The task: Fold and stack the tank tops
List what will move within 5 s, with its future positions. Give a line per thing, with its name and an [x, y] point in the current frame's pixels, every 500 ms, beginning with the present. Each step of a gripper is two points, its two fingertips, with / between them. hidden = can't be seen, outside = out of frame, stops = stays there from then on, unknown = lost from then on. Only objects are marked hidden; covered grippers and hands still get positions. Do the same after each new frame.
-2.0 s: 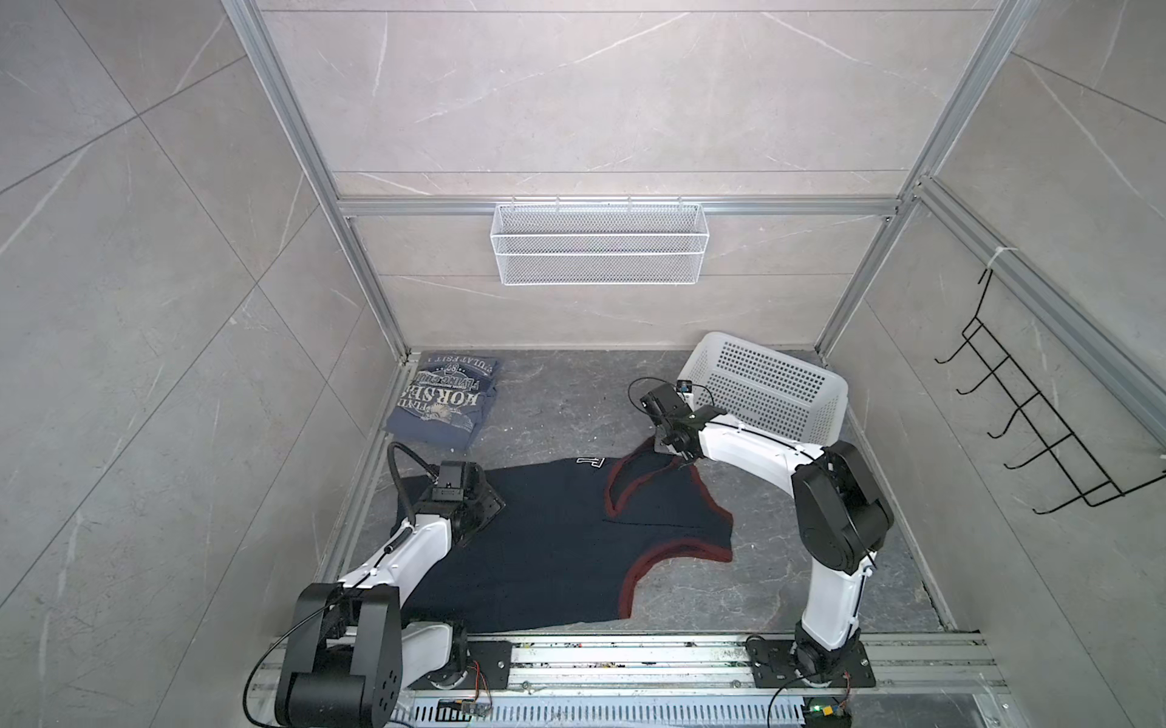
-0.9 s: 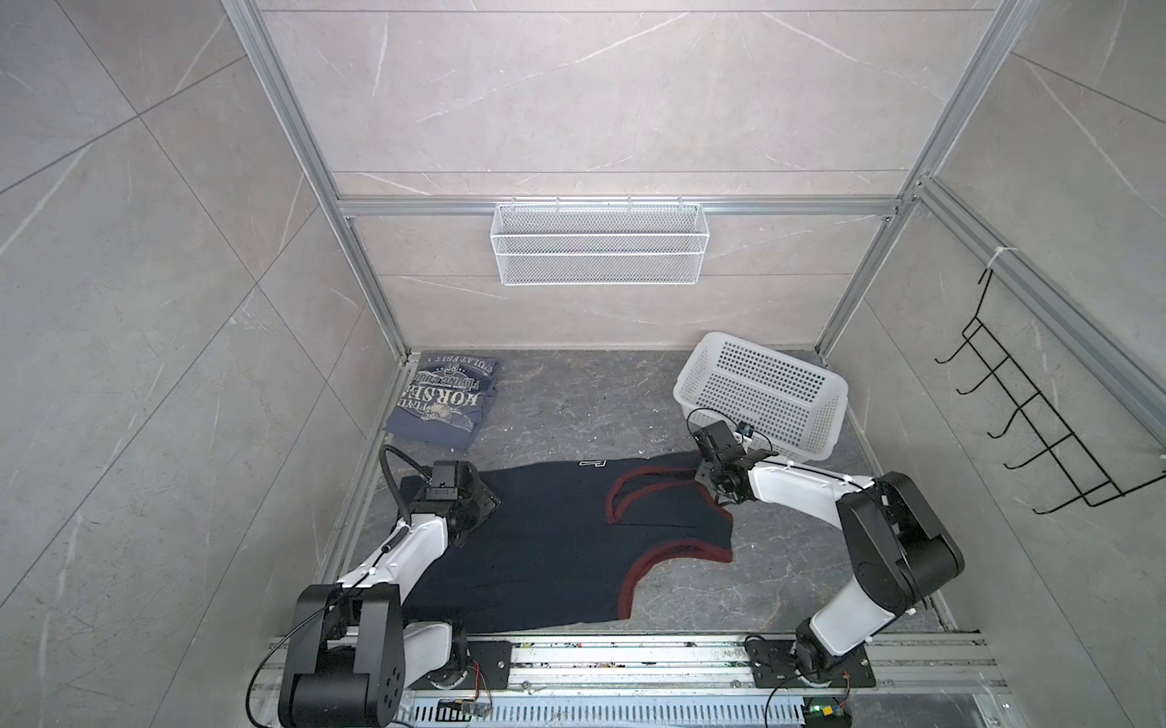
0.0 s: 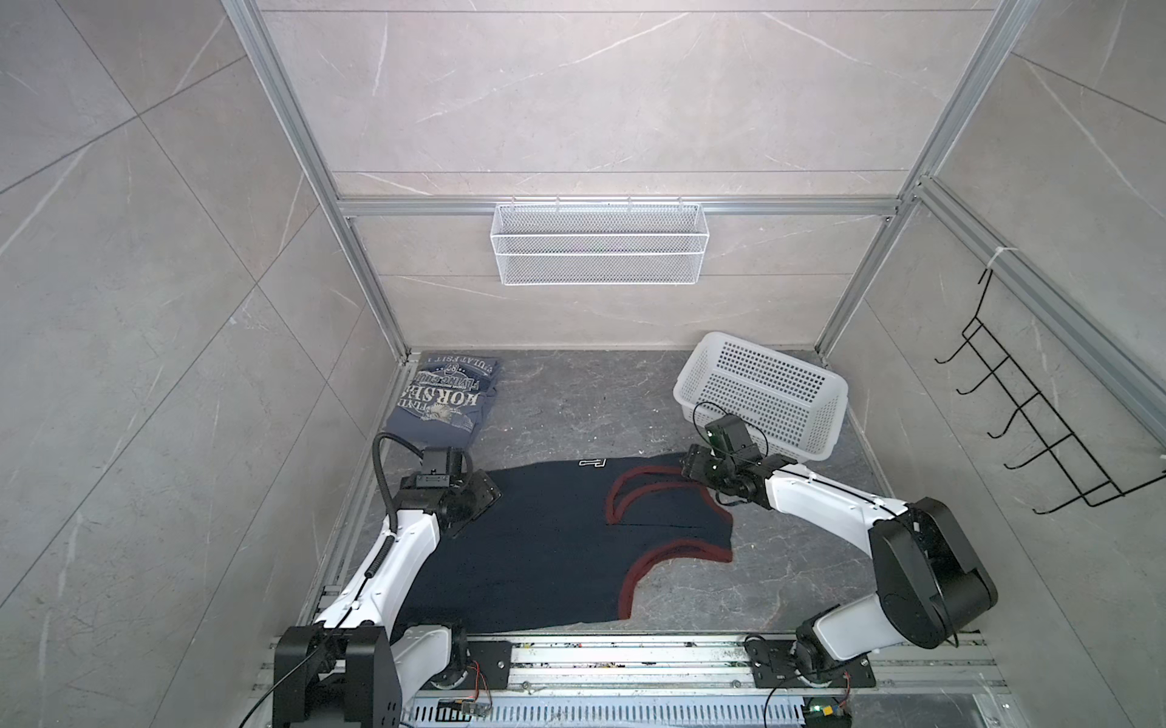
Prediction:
navy tank top with red trim: [557, 541] [557, 541] [575, 517] [583, 508] [583, 508] [583, 508] [583, 508] [583, 508] [585, 502] [589, 490] [593, 482]
robot's left gripper: [469, 513]/[494, 488] [485, 515]/[512, 494] [519, 484]/[546, 466] [500, 478]/[534, 457] [430, 574]/[454, 538] [437, 596]/[449, 571] [446, 574]/[448, 568] [448, 567]/[449, 565] [449, 564]/[450, 563] [448, 521]/[448, 520] [454, 475]/[455, 475]
robot's right gripper: [682, 461]/[710, 472] [655, 466]/[678, 475] [686, 450]/[710, 461] [695, 436]/[723, 446] [679, 509]/[709, 514] [674, 530]/[703, 535] [657, 565]/[684, 565] [649, 587]/[662, 587] [647, 580]/[649, 580] [651, 522]/[653, 523] [647, 475]/[648, 475]

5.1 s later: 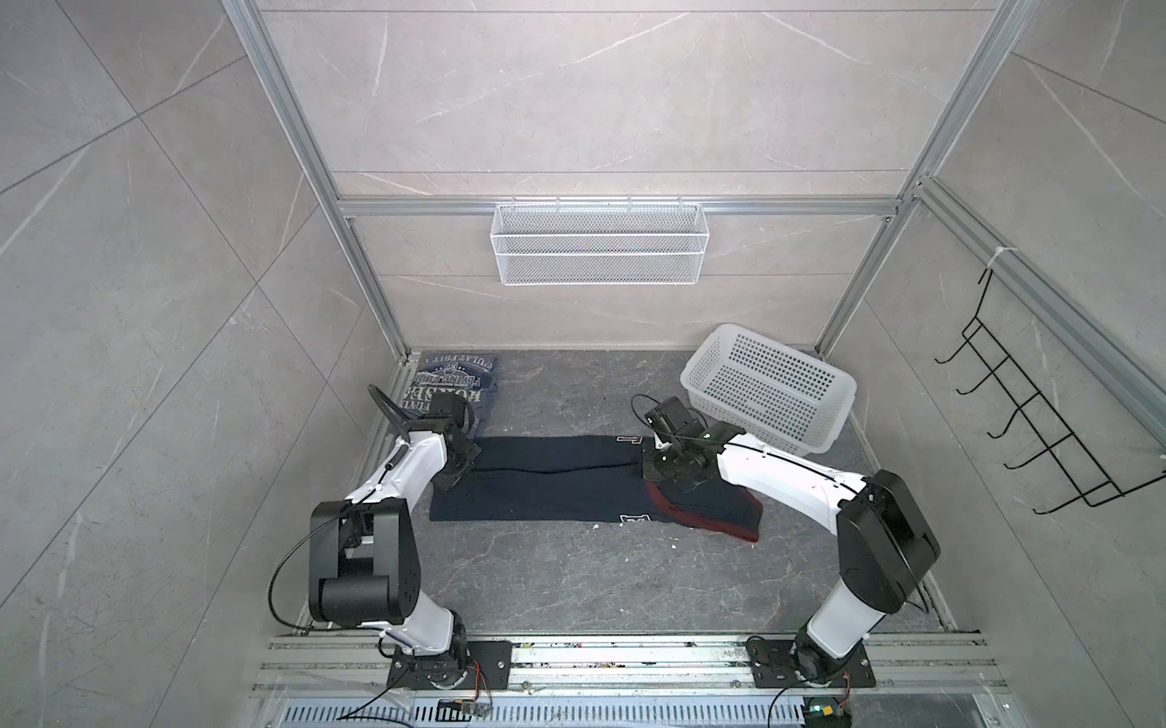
robot's left gripper: [456, 469]/[456, 469] [450, 461]/[467, 445] [482, 453]/[512, 437] [525, 478]/[554, 468] [520, 490]/[549, 479] [518, 478]/[545, 465] [524, 462]/[551, 449] [538, 451]/[568, 442] [641, 438]/[671, 450] [644, 445]/[659, 452] [651, 455]/[652, 455]
robot's right gripper: [646, 470]/[647, 470] [641, 460]/[666, 461] [708, 489]/[735, 496] [744, 531]/[766, 547] [749, 528]/[751, 530] [755, 497]/[756, 499] [756, 490]/[759, 493] [762, 469]/[768, 475] [758, 465]/[772, 478] [749, 477]/[765, 490] [754, 482]/[756, 483]

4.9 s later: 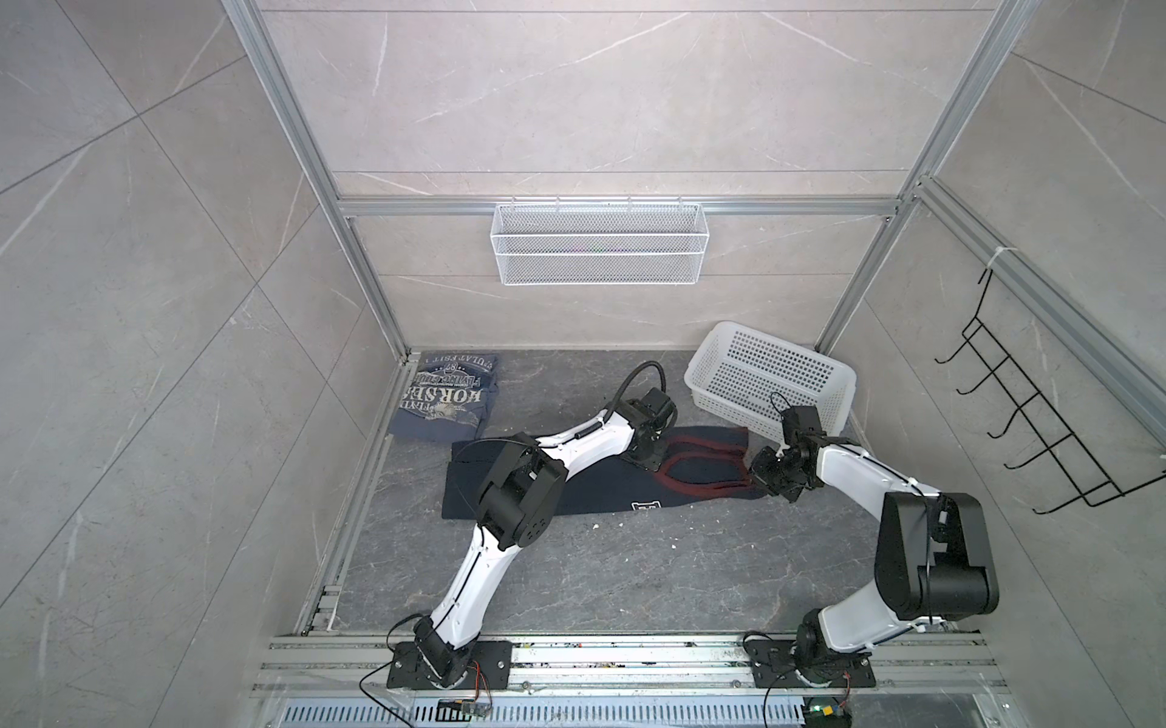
navy tank top with red trim: [599, 471] [601, 470] [605, 466] [601, 468] [598, 470] [594, 471] [560, 509] [553, 521] [554, 519] [555, 517] [577, 508]
robot's left gripper: [649, 455]/[654, 456] [654, 445]/[654, 445] [649, 427]/[666, 433] [574, 428]/[608, 432] [511, 485]/[544, 478] [522, 519]/[556, 512] [541, 580]/[578, 574] [568, 597]/[606, 600] [518, 550]/[557, 539] [520, 590]/[556, 582] [585, 580]/[622, 580]
robot's right gripper: [754, 482]/[756, 484] [754, 479]/[756, 480] [750, 471]/[764, 481] [730, 449]/[760, 462] [671, 466]/[700, 472] [648, 466]/[675, 468] [601, 460]/[626, 455] [594, 422]/[619, 417] [596, 438]/[624, 431] [577, 489]/[602, 481] [614, 451]/[638, 447]

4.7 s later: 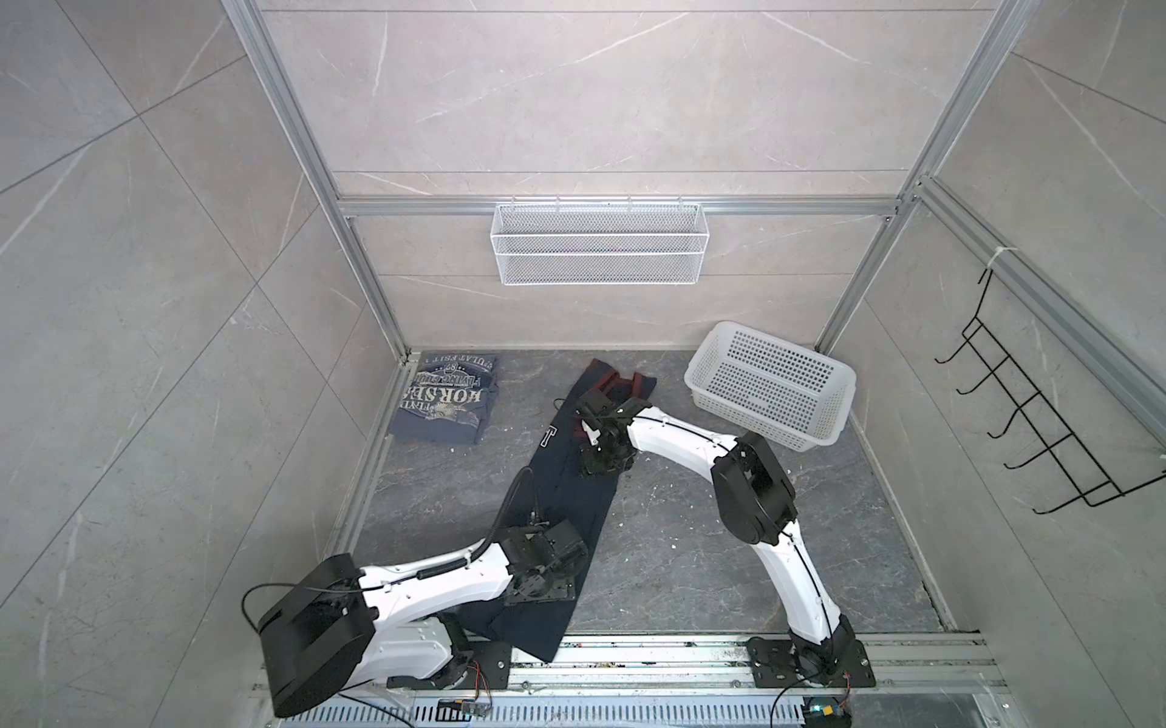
navy tank top with red trim: [556, 515] [591, 504] [619, 495] [619, 495] [619, 495] [619, 495] [620, 495] [619, 469] [618, 441] stops
robot's left gripper: [529, 591]/[567, 586] [628, 569]/[665, 571] [578, 566]/[615, 565] [557, 605]/[590, 597] [566, 621]/[591, 612] [586, 626]/[596, 622] [606, 618]/[607, 618] [602, 555]/[603, 555] [610, 452]/[611, 452] [602, 408]/[603, 408] [596, 418]/[597, 417]
robot's right gripper: [584, 474]/[608, 468] [620, 439]/[644, 435] [648, 458]/[675, 457] [678, 577]/[702, 583] [667, 608]/[687, 617] [670, 616]/[675, 618] [680, 616]/[682, 617] [678, 558]/[681, 559] [668, 453]/[670, 454] [651, 406]/[653, 407] [638, 421]/[640, 422]

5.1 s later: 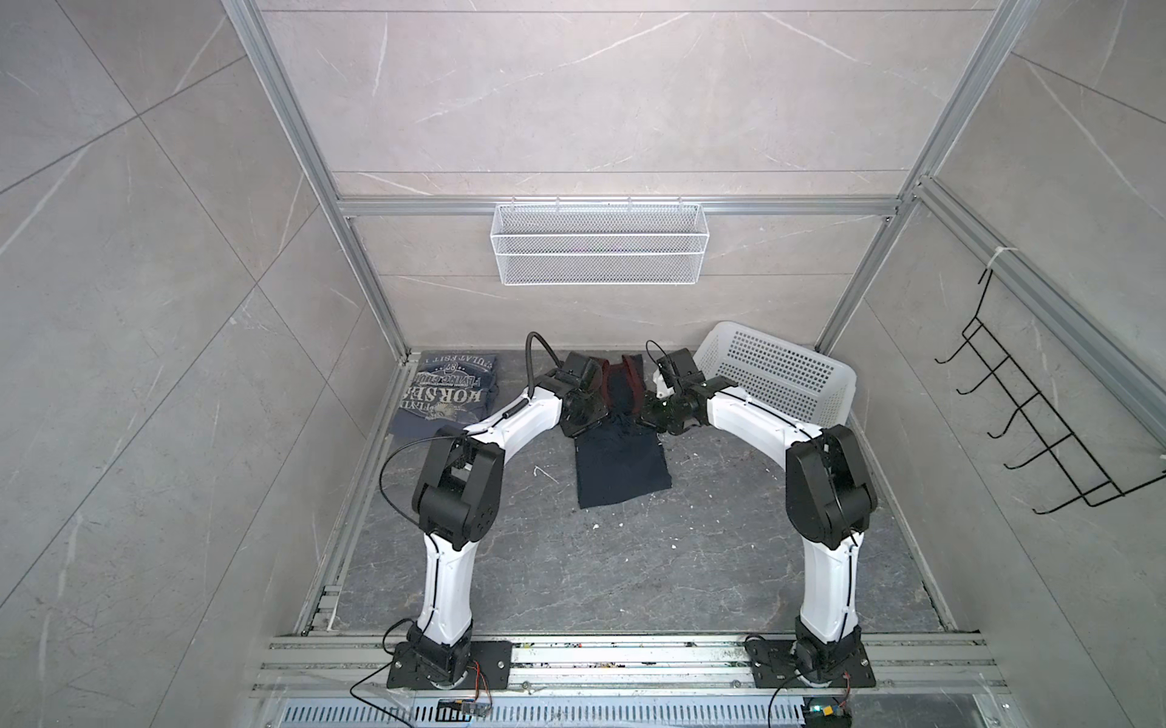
navy tank top with red trim: [618, 433] [618, 433] [618, 433] [618, 433] [622, 436] [623, 437] [625, 437] [631, 445] [639, 456] stops
robot's left gripper: [598, 416]/[598, 416] [578, 416]/[602, 403] [566, 472]/[593, 460] [584, 487]/[603, 479] [582, 498]/[593, 494] [582, 501]/[605, 491] [592, 511]/[609, 502] [601, 510]/[601, 510] [601, 508]/[601, 508] [607, 443]/[608, 442] [603, 413]/[603, 413]
robot's right gripper: [637, 421]/[639, 421] [635, 416]/[655, 422] [649, 458]/[670, 464] [653, 475]/[664, 478] [669, 490]/[671, 490] [665, 480]/[686, 487] [666, 496]/[677, 500] [673, 507]/[676, 508] [688, 507]/[691, 508] [686, 451]/[689, 452] [673, 423]/[675, 424]

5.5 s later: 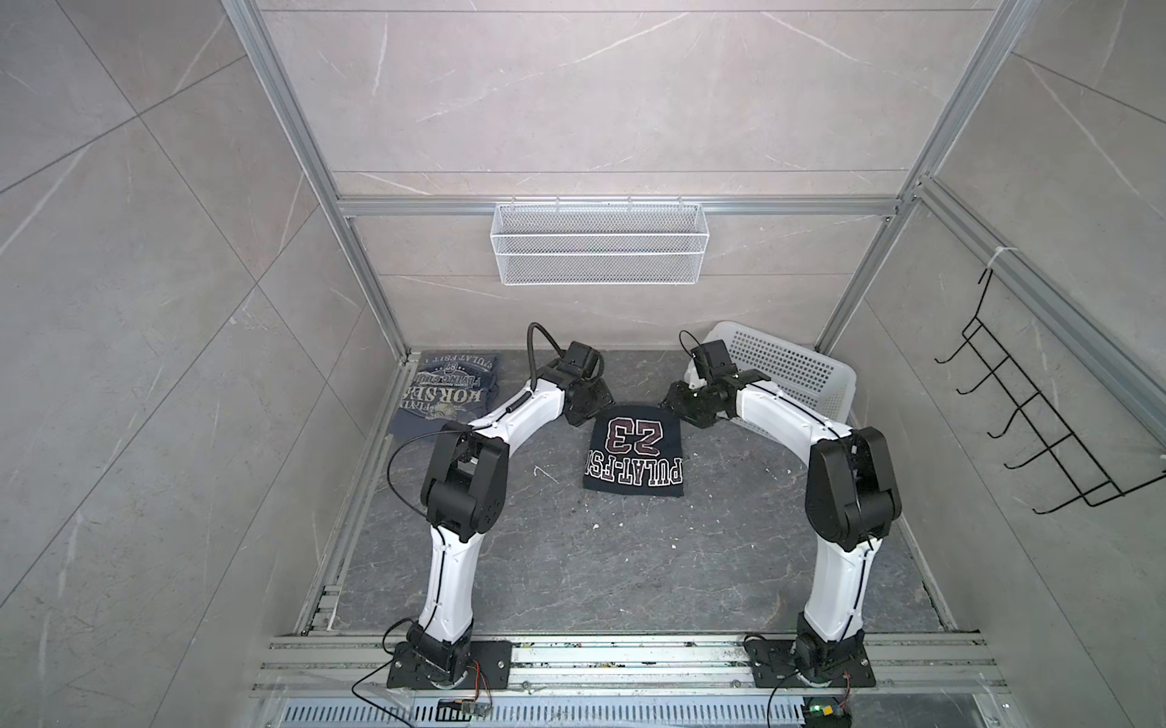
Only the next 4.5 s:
navy tank top with red trim: [636, 450] [636, 450] [635, 449] [633, 448] [621, 445] [576, 432] [508, 395] [467, 390] [450, 402] [450, 402]
robot's left gripper: [594, 409]/[613, 397] [575, 420]/[606, 408] [586, 457]/[617, 444] [610, 454]/[636, 441] [624, 453]/[633, 449] [578, 436]/[584, 436] [499, 373]/[506, 374] [465, 370]/[471, 371] [411, 390]/[448, 387] [392, 350]/[437, 355]
robot's right gripper: [660, 406]/[681, 416] [668, 431]/[696, 441] [657, 454]/[688, 470] [648, 453]/[664, 463] [636, 450]/[654, 461] [668, 454]/[699, 468] [683, 481]/[717, 495] [688, 501]/[723, 514] [691, 509]/[727, 523] [690, 513]/[727, 526]

